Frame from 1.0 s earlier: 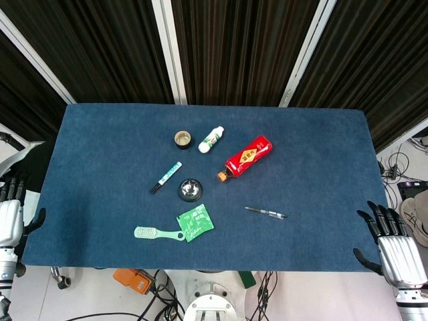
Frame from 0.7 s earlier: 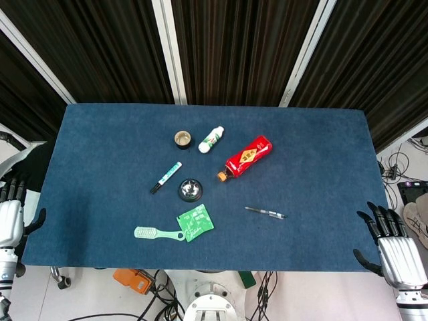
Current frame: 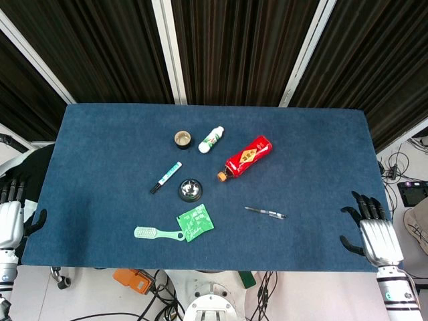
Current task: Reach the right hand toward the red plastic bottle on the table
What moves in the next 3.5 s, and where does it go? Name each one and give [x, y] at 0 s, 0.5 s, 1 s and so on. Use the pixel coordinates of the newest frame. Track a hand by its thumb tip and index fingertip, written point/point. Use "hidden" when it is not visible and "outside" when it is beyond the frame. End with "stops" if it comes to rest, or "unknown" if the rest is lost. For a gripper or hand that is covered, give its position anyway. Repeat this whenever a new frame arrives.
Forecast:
slim gray and clear pen: [266, 213] [266, 213] [266, 213] [266, 213] [266, 212] [265, 210] [261, 195] [233, 160]
right robot hand: [341, 237]/[342, 210] [292, 222]/[291, 205] [274, 220]/[274, 207] [269, 215]/[270, 207] [265, 213]/[266, 206] [263, 211]/[263, 206] [259, 197]/[258, 191] [235, 163]/[233, 156]

